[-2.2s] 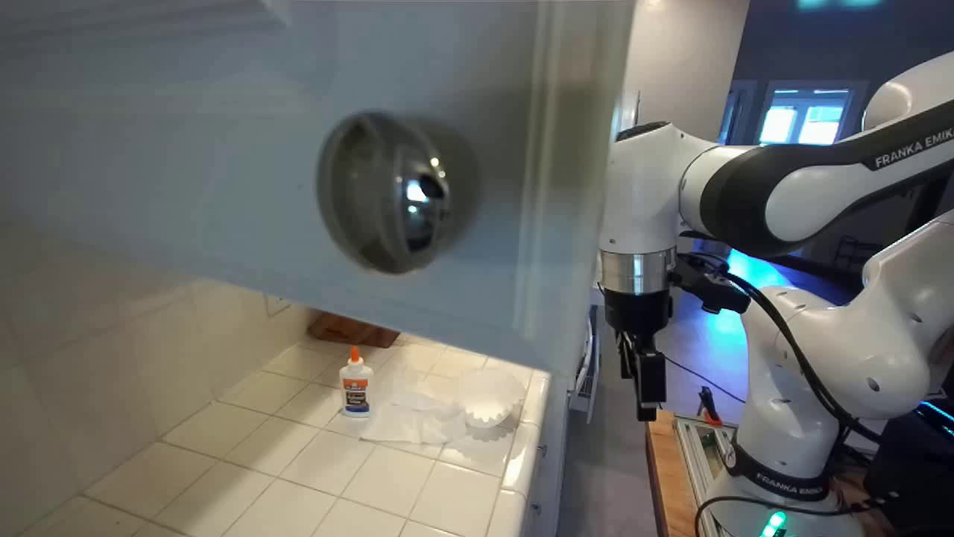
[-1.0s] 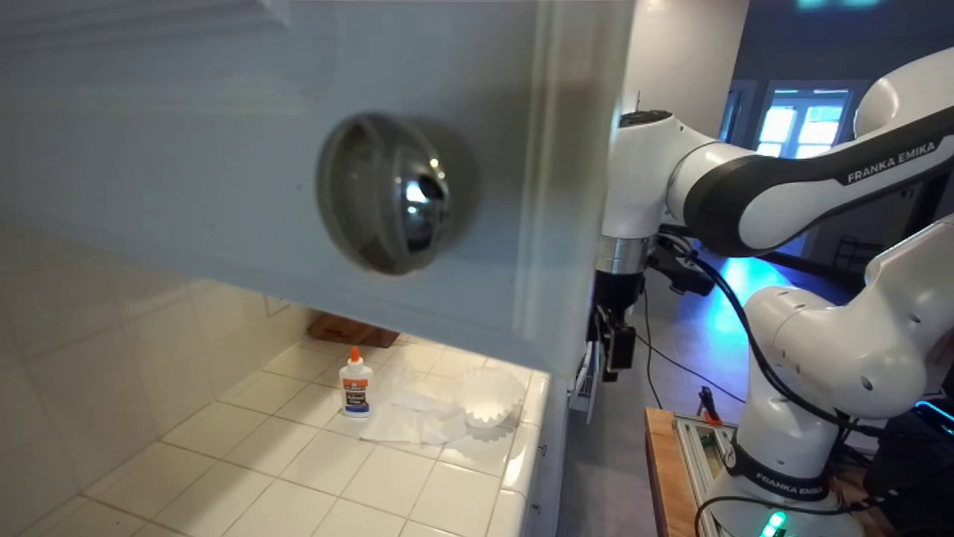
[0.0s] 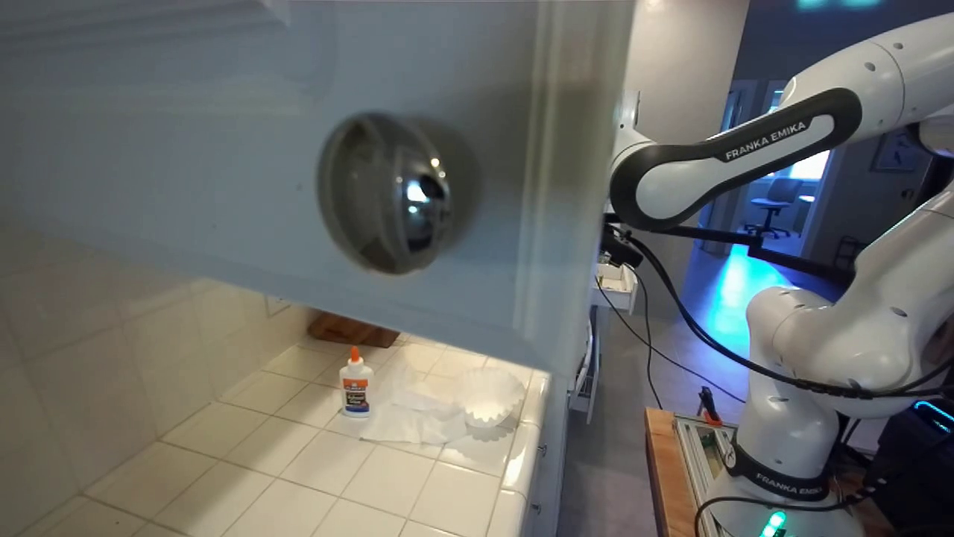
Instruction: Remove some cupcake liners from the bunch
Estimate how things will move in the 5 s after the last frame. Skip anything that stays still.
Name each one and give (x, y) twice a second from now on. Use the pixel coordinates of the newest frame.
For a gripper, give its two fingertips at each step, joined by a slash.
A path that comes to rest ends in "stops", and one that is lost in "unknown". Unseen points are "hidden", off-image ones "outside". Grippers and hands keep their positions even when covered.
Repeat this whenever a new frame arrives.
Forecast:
gripper: (541, 315)/(552, 342) (537, 327)/(560, 358) (510, 340)/(538, 374) (505, 344)/(536, 378) (496, 351)/(533, 381) (487, 371)/(512, 391) (491, 387)/(515, 407) (497, 395)/(510, 406) (501, 400)/(505, 404) stops

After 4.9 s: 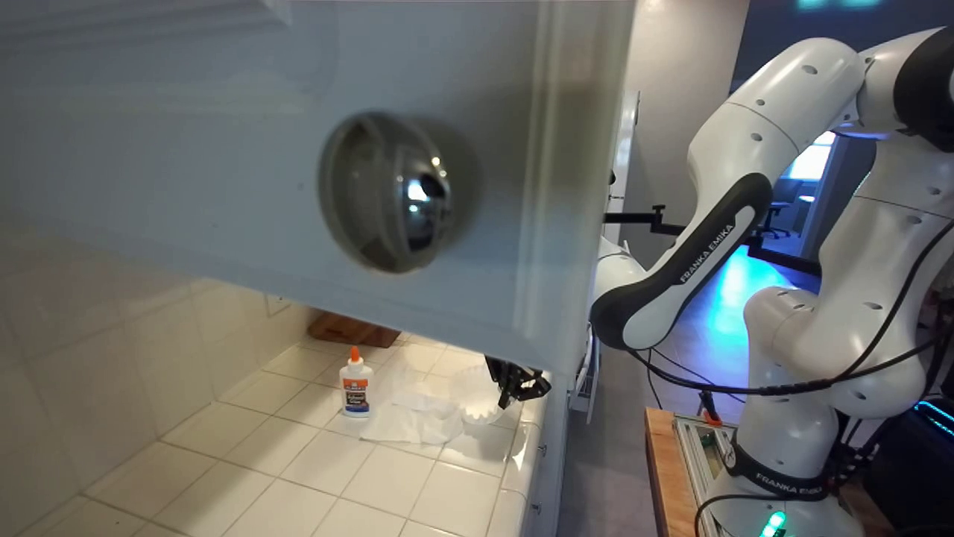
white fluted paper liners: (480, 392) (480, 389) hidden hidden hidden hidden hidden hidden hidden (494, 356) (483, 369)
gripper: (502, 404)/(503, 404) (501, 402)/(502, 403) (496, 385)/(496, 385) (493, 351)/(493, 352) (505, 287)/(506, 288) (526, 252)/(526, 253) (541, 252)/(541, 252) (522, 278)/(522, 278) (504, 296)/(504, 296) (496, 317)/(496, 318) (486, 329)/(486, 329)

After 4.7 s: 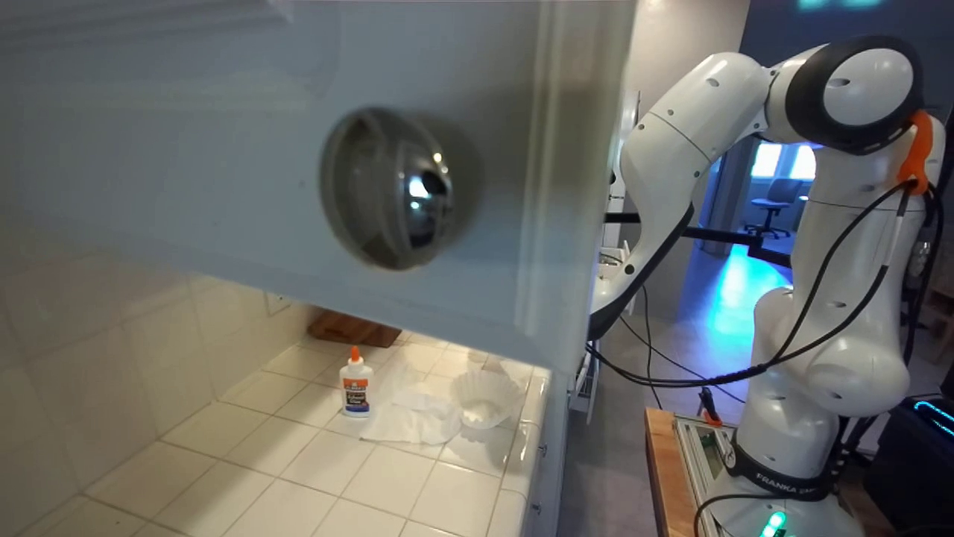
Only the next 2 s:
white fluted paper liners: (486, 358) (480, 379) (478, 382) (483, 381) (486, 360)
gripper: (492, 325)/(492, 326) (482, 335)/(482, 335) (475, 343)/(479, 354) (475, 332)/(487, 364) (493, 324)/(505, 360)

